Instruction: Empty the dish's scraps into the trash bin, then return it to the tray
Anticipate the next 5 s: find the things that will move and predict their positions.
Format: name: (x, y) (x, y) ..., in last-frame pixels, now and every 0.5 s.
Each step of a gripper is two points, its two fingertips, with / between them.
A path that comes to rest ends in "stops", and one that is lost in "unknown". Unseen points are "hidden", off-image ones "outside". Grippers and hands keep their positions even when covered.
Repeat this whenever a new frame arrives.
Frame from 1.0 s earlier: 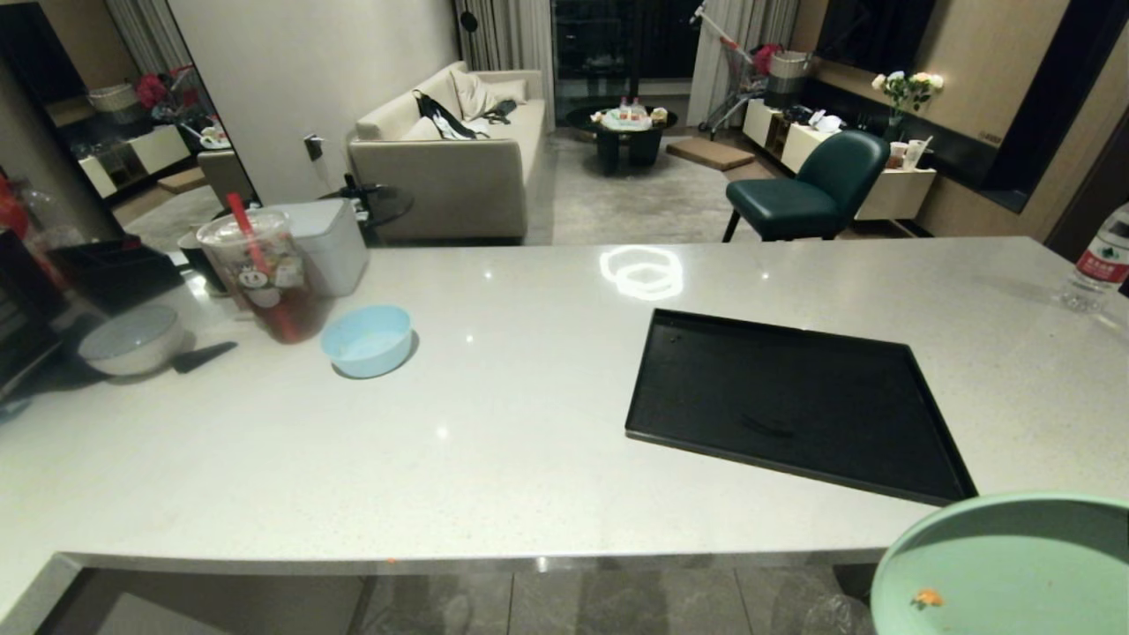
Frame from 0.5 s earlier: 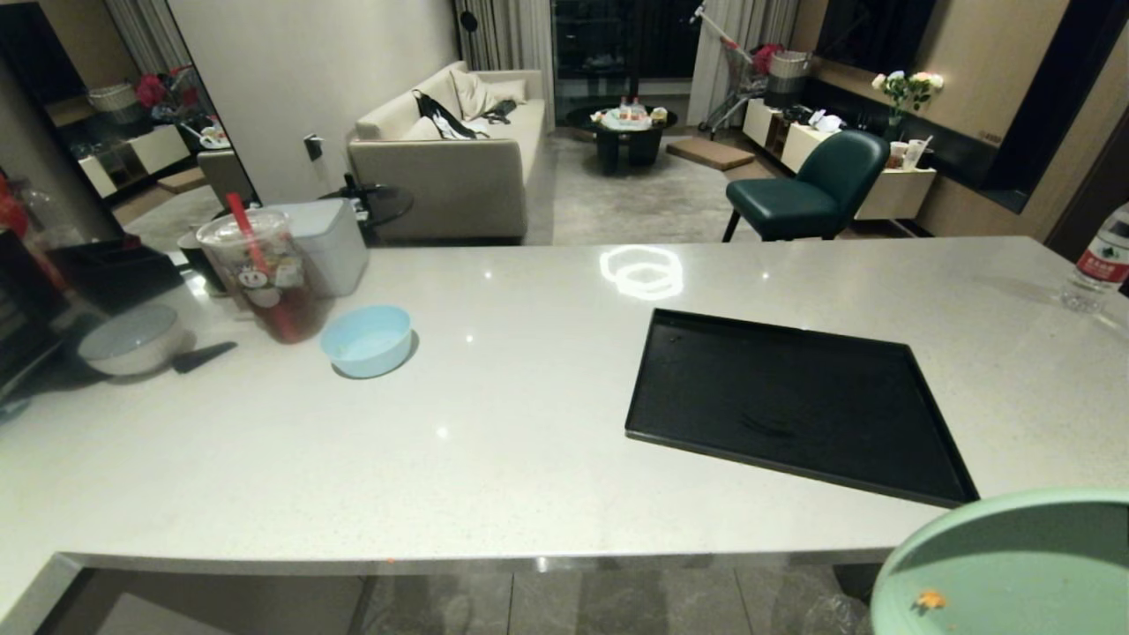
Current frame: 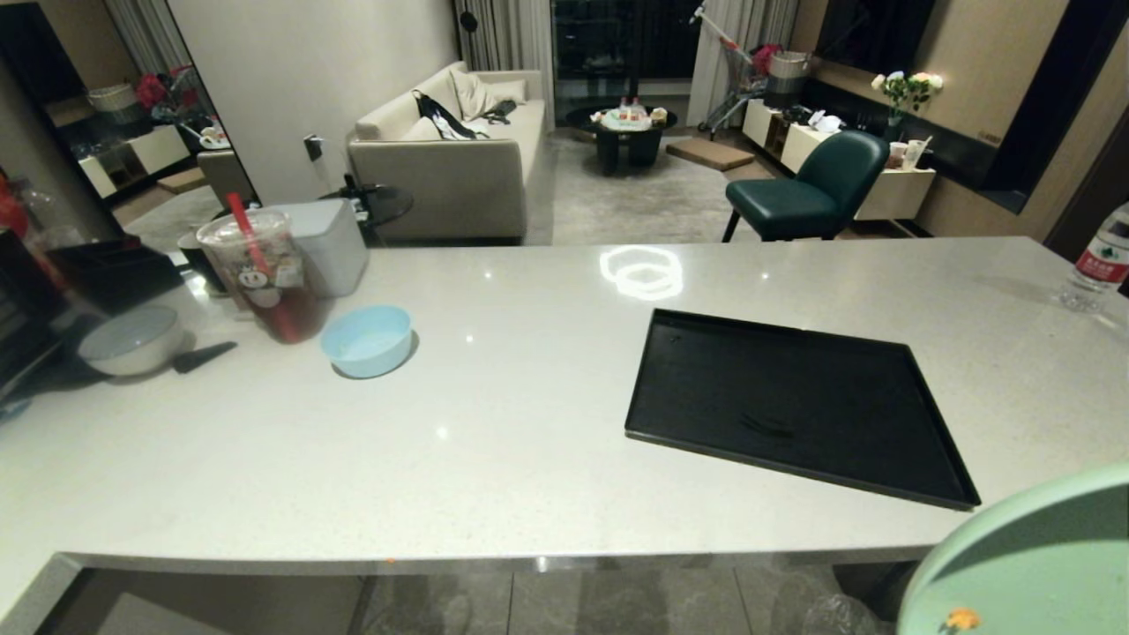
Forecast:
light green plate: (1069, 603) (1024, 495) (939, 422) (833, 366) (780, 359) (762, 372) stops
robot's right gripper: outside outside (1038, 404)/(1043, 407) (909, 392)/(913, 396) (835, 397)/(838, 401) (821, 405)/(835, 419) (822, 383)/(873, 432) (880, 362)/(971, 407) (1000, 443)/(1095, 439) outside outside

